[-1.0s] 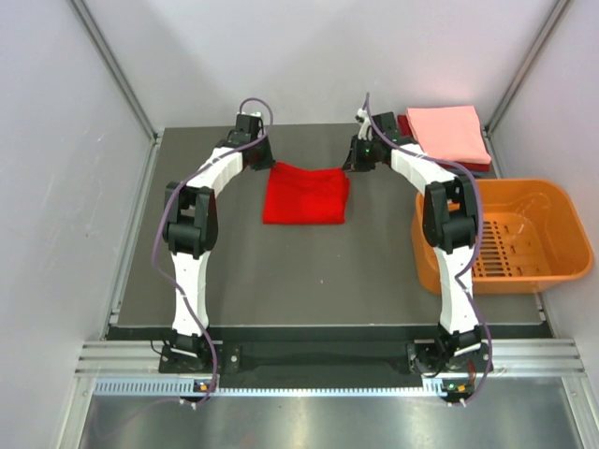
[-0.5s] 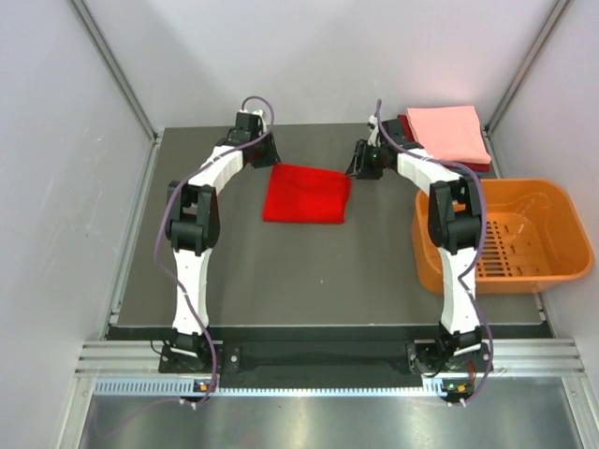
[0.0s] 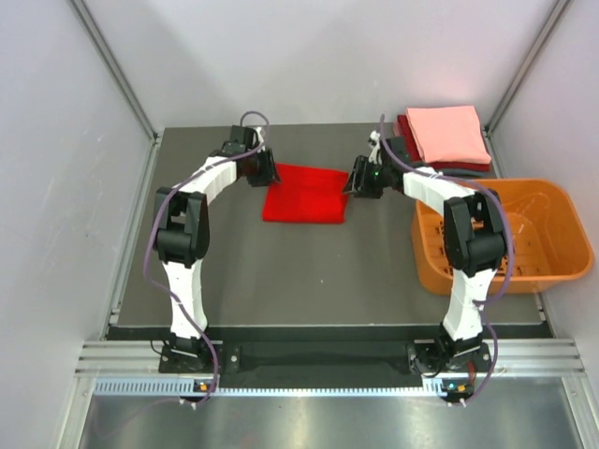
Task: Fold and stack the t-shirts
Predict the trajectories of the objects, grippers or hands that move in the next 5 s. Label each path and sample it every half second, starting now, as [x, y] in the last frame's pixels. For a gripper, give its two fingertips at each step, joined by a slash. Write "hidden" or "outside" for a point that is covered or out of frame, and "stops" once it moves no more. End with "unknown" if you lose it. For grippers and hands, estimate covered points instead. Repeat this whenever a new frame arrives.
robot's left gripper: [273, 184]/[281, 182] [277, 204]/[285, 202] [271, 206]/[280, 205] [267, 216]/[273, 215] [267, 217]/[272, 216] [269, 196]/[276, 195] [279, 179]/[285, 178] [271, 183]/[277, 181] [259, 176]/[267, 175] [263, 210]/[273, 208] [268, 218]/[269, 218]
robot's right gripper: [342, 193]/[353, 195] [340, 223]/[340, 223] [346, 217]/[354, 217] [347, 192]/[356, 193] [347, 187]/[348, 187] [348, 183]/[354, 184] [335, 204]/[335, 204] [335, 209]/[335, 209] [309, 210]/[309, 210] [322, 181]/[335, 182] [341, 184]/[361, 187]

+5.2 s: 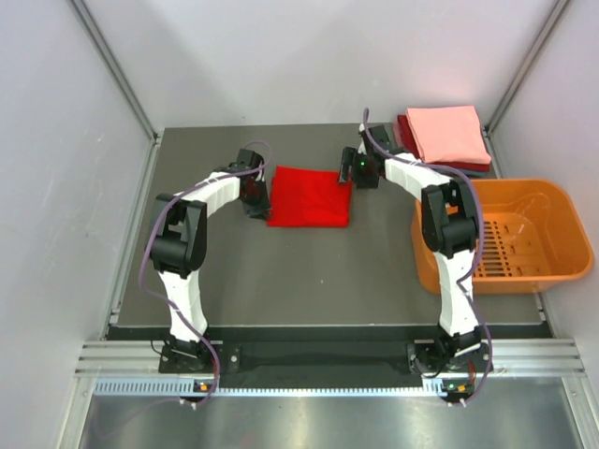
folded bright red t-shirt: [309, 198] [309, 198] [310, 196] [329, 183] [357, 161] [385, 136] [414, 123] [440, 121] [444, 123] [449, 125] [450, 128]
robot's left gripper: [267, 218]/[269, 218] [253, 204]/[262, 203] [245, 201]/[254, 200] [242, 204]/[252, 203] [240, 203]/[251, 202] [240, 204]/[250, 203] [240, 203]/[250, 202] [240, 204]/[250, 203] [242, 207]/[253, 206] [249, 215]/[260, 214] [250, 215]/[261, 215]
robot's right gripper: [338, 184]/[356, 187] [335, 183]/[348, 184] [339, 181]/[340, 181] [350, 165]/[351, 165] [367, 144]/[367, 144] [386, 101]/[386, 100] [429, 86]/[430, 86] [456, 84]/[456, 84] [478, 83]/[478, 83] [474, 97]/[474, 97] [470, 95]/[489, 94]

